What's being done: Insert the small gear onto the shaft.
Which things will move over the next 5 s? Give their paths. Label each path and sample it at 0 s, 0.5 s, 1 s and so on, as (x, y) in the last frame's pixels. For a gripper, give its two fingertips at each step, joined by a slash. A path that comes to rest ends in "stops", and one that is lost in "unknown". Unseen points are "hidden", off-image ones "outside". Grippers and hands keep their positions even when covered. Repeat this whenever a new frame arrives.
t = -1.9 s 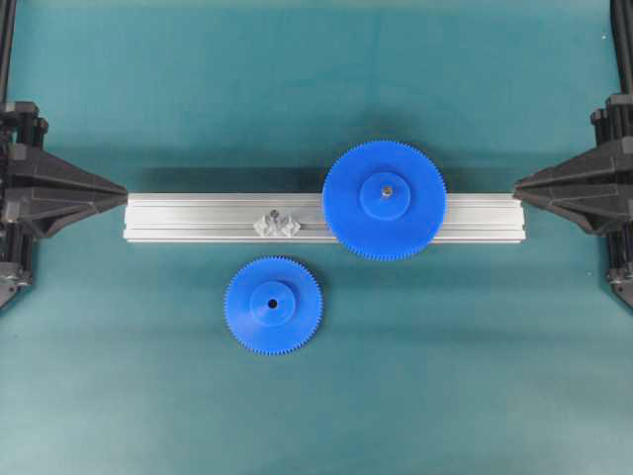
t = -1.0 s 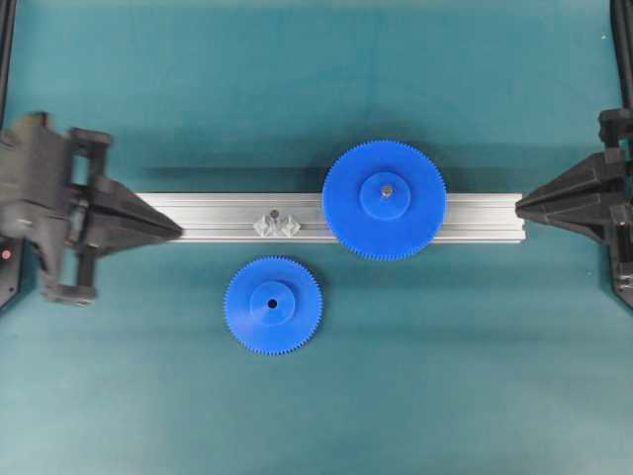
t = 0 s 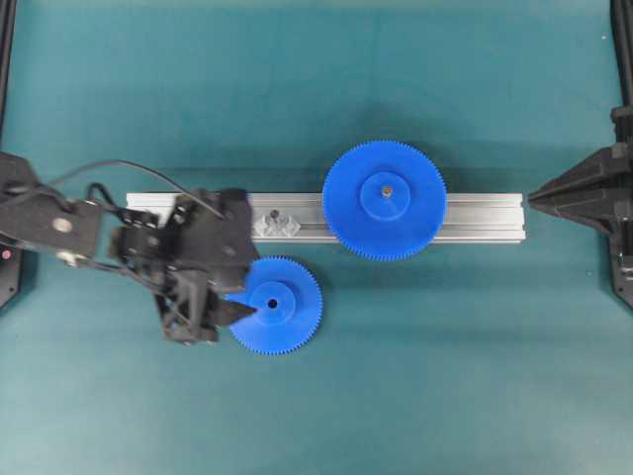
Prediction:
small blue gear: (273, 305) (273, 305) (273, 305) (273, 305) (273, 305) (273, 305) (273, 305) (273, 305) (273, 305) (270, 295) (265, 265)
robot's left gripper: (260, 252)/(255, 317) (278, 285)/(272, 347) (281, 284)/(276, 347) (287, 273)/(283, 336) (283, 274)/(280, 338) (285, 275)/(282, 338) (284, 275)/(281, 338) (281, 276)/(278, 338) (274, 283)/(272, 333) (276, 281)/(273, 331) (274, 263)/(271, 317)

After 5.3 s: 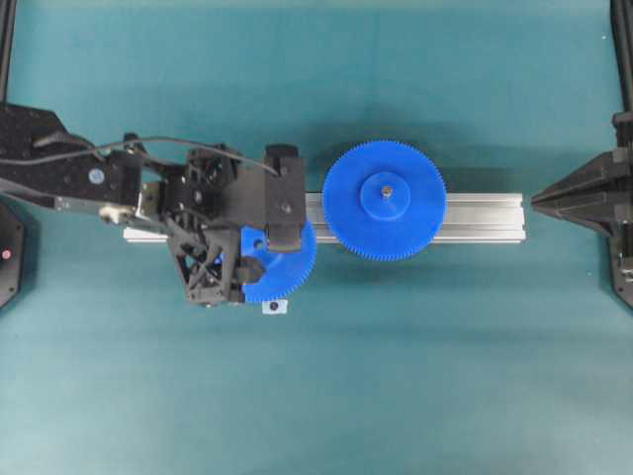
small blue gear: (262, 246) (265, 228) (268, 212) (272, 213) (275, 215) stops
robot's left gripper: (266, 222)/(267, 277) (272, 200)/(270, 258) (279, 174)/(274, 231) (279, 187)/(274, 241) (280, 189)/(276, 241) (285, 186)/(281, 239) (285, 186)/(281, 239) (285, 186)/(284, 239) (286, 182)/(285, 243) (287, 189)/(285, 252) (287, 190)/(285, 256)

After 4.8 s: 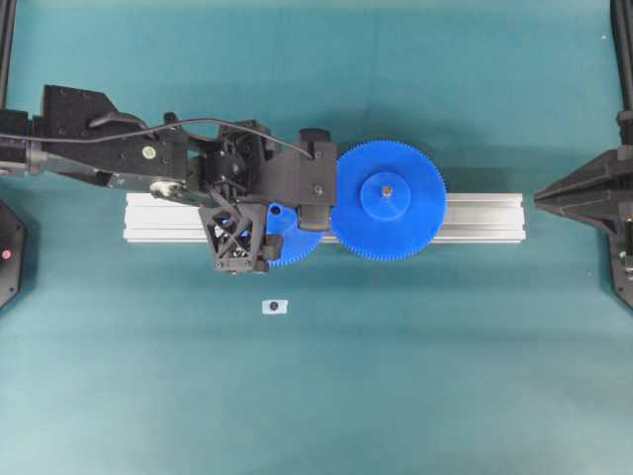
robot's left gripper: (287, 189)/(285, 255) (287, 194)/(283, 261) (289, 193)/(284, 259) (288, 190)/(282, 256) (288, 181)/(282, 248) (287, 154)/(284, 217) (276, 177)/(275, 199) (272, 175)/(272, 229) (280, 174)/(279, 231) (266, 153)/(267, 198) (265, 179)/(265, 198)

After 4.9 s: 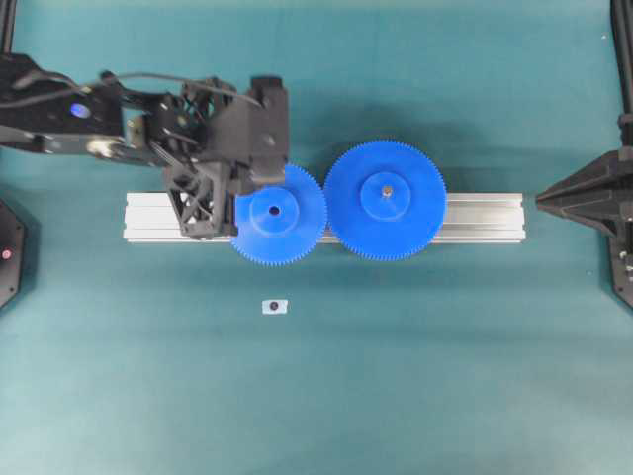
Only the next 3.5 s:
robot's left gripper: (267, 171)/(267, 190) (272, 186)/(272, 205) (269, 156)/(268, 177) (250, 151)/(254, 199) (251, 181)/(257, 231) (233, 172)/(235, 231) (186, 179)/(185, 241) (177, 185)/(174, 246)

